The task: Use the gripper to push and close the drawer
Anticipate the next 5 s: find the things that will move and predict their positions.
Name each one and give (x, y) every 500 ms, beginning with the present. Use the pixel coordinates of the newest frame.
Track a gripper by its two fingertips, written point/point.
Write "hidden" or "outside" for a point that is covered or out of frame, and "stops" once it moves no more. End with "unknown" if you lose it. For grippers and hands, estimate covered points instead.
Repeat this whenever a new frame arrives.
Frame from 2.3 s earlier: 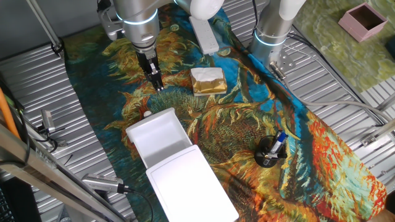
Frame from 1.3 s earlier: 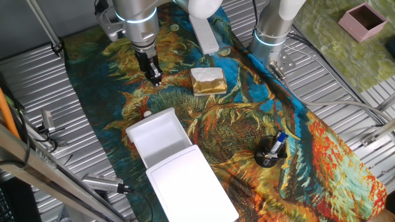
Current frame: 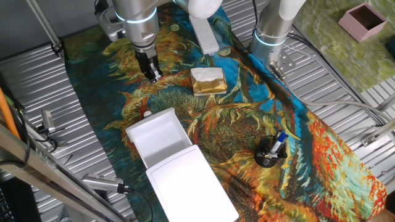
gripper: (153, 82)/(153, 82) (153, 82)/(153, 82) (153, 82)/(153, 82) (151, 82)/(151, 82) (136, 82)/(136, 82) (118, 78)/(118, 78) stops

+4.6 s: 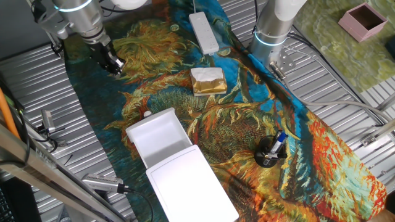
white plastic drawer: (167, 151) (167, 151) (167, 151) (167, 151) (167, 151) (166, 152) (169, 158) (174, 167) (177, 173) stops
gripper: (117, 77)/(117, 77) (117, 77)/(117, 77) (116, 82)/(116, 82) (109, 100)/(109, 100) (117, 119)/(112, 115) (125, 129)/(118, 123) (131, 139)/(125, 132) (138, 149)/(133, 141) (141, 153)/(136, 145) (142, 152)/(137, 144) (141, 148)/(137, 144)

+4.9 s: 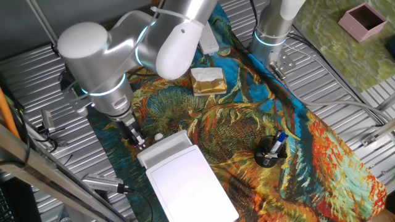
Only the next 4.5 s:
white plastic drawer: (178, 174) (178, 174) (178, 174) (178, 174) (178, 175) (181, 179) (184, 183) (186, 188) stops
gripper: (141, 148)/(137, 144) (139, 146)/(139, 146) (142, 147)/(137, 144) (142, 147)/(137, 144) (141, 153)/(138, 151) (143, 160)/(140, 157) (145, 167)/(142, 163) (147, 170)/(144, 167) stops

